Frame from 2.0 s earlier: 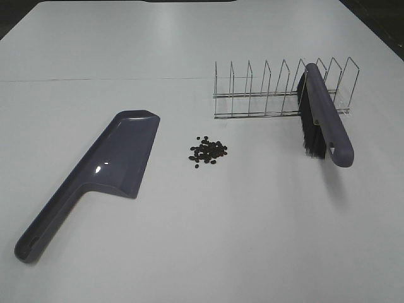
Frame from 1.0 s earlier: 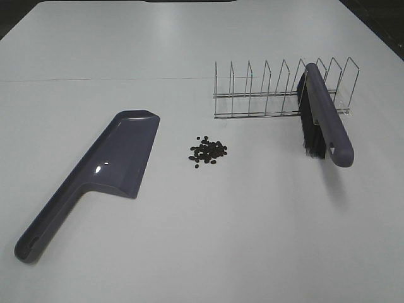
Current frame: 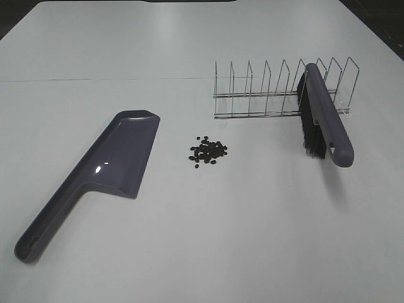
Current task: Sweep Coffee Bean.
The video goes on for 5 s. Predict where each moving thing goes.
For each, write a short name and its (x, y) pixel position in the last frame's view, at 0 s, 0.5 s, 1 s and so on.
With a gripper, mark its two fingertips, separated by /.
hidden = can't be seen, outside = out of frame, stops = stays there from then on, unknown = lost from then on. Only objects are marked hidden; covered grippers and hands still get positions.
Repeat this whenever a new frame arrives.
left gripper: outside outside outside outside (2, 183)/(18, 185) (13, 203)/(84, 207) (21, 213)/(86, 220) (24, 219)/(85, 228) (31, 222)/(81, 231) (44, 223)/(73, 229) (49, 223)/(69, 227)

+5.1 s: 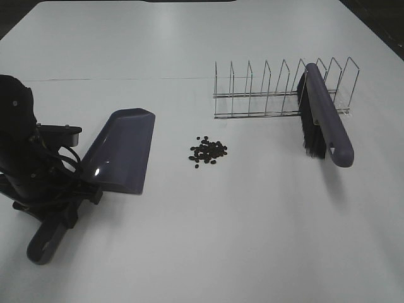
dark gray dustpan: (102, 173) (102, 173) (102, 173) (102, 173) (102, 173) (102, 173) (104, 175) (104, 175) (102, 175) (110, 176) (126, 177)
gray hand brush with black bristles: (323, 117) (323, 117) (323, 117) (323, 117) (323, 117) (331, 119) (348, 96) (351, 93) (345, 114) (318, 133) (273, 146)
left gripper: (49, 223)/(69, 227) (49, 223)/(70, 227) (49, 223)/(70, 227) (49, 223)/(70, 227) (49, 223)/(70, 227) (49, 223)/(70, 227) (48, 224)/(70, 228) (45, 223)/(67, 229) (41, 221)/(62, 229) (45, 219)/(65, 228) (60, 218)/(79, 229)
right gripper: outside outside (351, 77)/(403, 79) (317, 67)/(378, 70) (303, 90)/(358, 93) (314, 112)/(346, 108) (334, 94)/(357, 85) (335, 93)/(361, 83) (325, 115)/(352, 105) (299, 135)/(323, 124) (251, 145)/(270, 134)

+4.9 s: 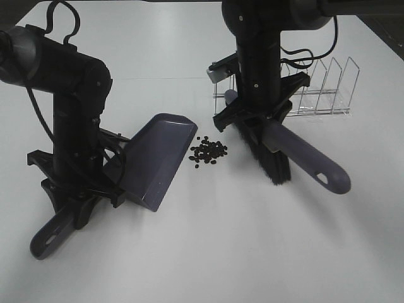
dark gray dustpan: (126, 177) (126, 177) (127, 178) (127, 178) (126, 178) (124, 177) (105, 170) (101, 168) stops
gray hand brush with black bristles: (280, 143) (226, 165) (206, 146) (187, 124) (199, 108) (238, 95) (321, 119) (337, 133) (329, 127) (314, 111) (308, 104)
pile of coffee beans: (208, 151) (202, 153) (174, 158) (145, 164) (128, 166) (123, 165) (100, 161) (95, 160) stops
left gripper: (60, 218)/(79, 229) (60, 218)/(79, 230) (60, 219)/(80, 230) (61, 219)/(80, 231) (62, 221)/(83, 232) (64, 224)/(86, 233) (48, 220)/(71, 225) (45, 219)/(69, 223) stops
right gripper: (258, 144)/(276, 133) (208, 154)/(229, 146) (188, 138)/(210, 129) (170, 120)/(194, 111) (181, 104)/(207, 95) (218, 92)/(245, 79) (300, 121)/(330, 109) (320, 133)/(348, 122) (313, 124)/(338, 115) (300, 108)/(323, 100) (294, 102)/(317, 94)

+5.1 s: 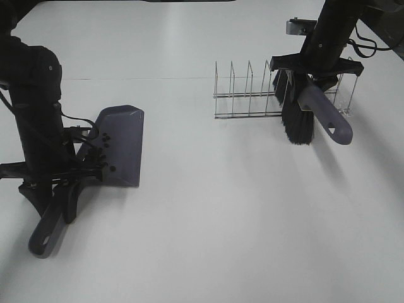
gray hand brush with black bristles: (307, 104) (307, 102) (310, 104) (313, 107) (316, 110) stops
left gripper: (45, 219)/(69, 223) (45, 219)/(69, 223) (44, 204)/(78, 206) (43, 188)/(88, 188) (43, 174)/(97, 173) outside outside outside outside outside outside
right gripper: (294, 102)/(317, 94) (292, 100)/(316, 93) (301, 74)/(334, 68) (311, 46)/(353, 42) (319, 21)/(369, 19) outside outside outside outside outside outside

